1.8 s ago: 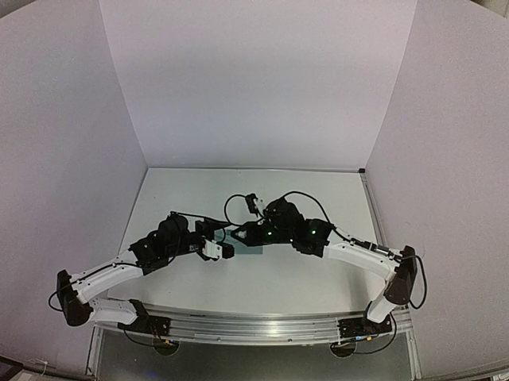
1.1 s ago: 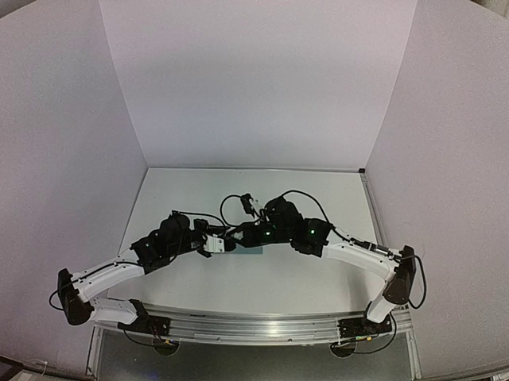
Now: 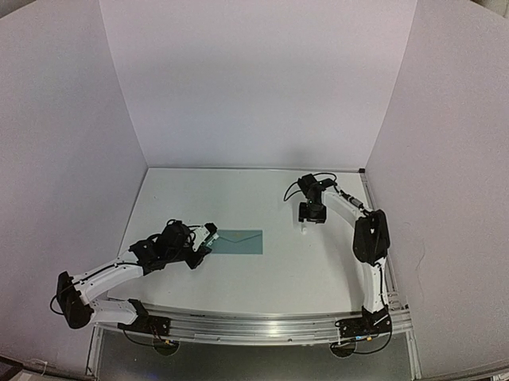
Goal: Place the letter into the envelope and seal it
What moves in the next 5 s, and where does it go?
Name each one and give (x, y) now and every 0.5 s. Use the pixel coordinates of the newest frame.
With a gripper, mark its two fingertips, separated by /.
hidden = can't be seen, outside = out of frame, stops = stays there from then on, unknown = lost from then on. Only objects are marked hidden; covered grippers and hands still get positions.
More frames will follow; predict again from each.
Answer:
green and white glue stick: (212, 240) (209, 238) (210, 237) (212, 238) (219, 249) (223, 256) (224, 256) (224, 256) (224, 256) (223, 253) (219, 252)
small translucent cap: (304, 229) (304, 229) (304, 229) (301, 231) (254, 241) (231, 249) (231, 252) (231, 251) (231, 252) (228, 249) (224, 249)
left gripper: (212, 249)/(208, 244) (211, 247)/(205, 241) (211, 245)/(206, 241) (214, 247)/(208, 242) (220, 258)/(215, 250) (223, 265)/(218, 256) (224, 265)/(219, 256) (224, 264)/(220, 256) (224, 265)/(220, 256) (226, 262)/(221, 254) (220, 262)/(216, 253)
right gripper: (301, 222)/(317, 223) (300, 230)/(311, 230) (301, 231)/(308, 231) (298, 232)/(303, 232) (254, 242)/(255, 239) (232, 250)/(231, 246) (233, 254)/(232, 250) (232, 252)/(231, 248) (233, 254)/(232, 250) (230, 250)/(229, 246) (224, 250)/(223, 246)

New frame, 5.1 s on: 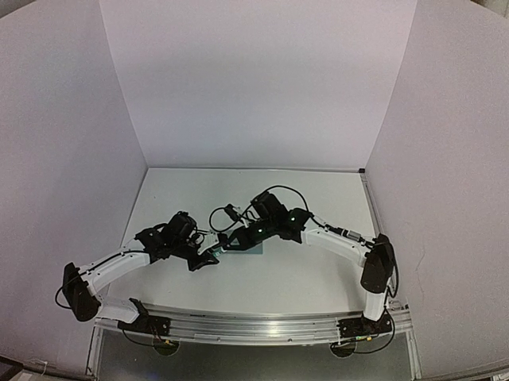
green and white glue stick: (219, 252) (222, 250) (225, 249) (239, 245) (276, 227) (280, 228) stops
small translucent cap: (224, 248) (227, 248) (231, 247) (243, 244) hidden hidden hidden hidden (282, 224) stops
left gripper: (220, 262)/(216, 253) (224, 261)/(217, 248) (228, 261)/(218, 243) (230, 256)/(219, 237) (228, 254)/(216, 235) (227, 255)/(215, 236) (227, 255)/(215, 236) (227, 255)/(215, 236) (226, 255)/(214, 236) (196, 231)/(186, 229) (156, 221)/(148, 220)
right gripper: (224, 250)/(223, 246) (224, 250)/(223, 246) (224, 250)/(223, 246) (237, 247)/(237, 243) (273, 229)/(278, 228) (277, 230)/(283, 230) (278, 232)/(285, 231) (275, 231)/(287, 229) (265, 221)/(281, 218) (294, 210)/(301, 210) (344, 233)/(352, 237)

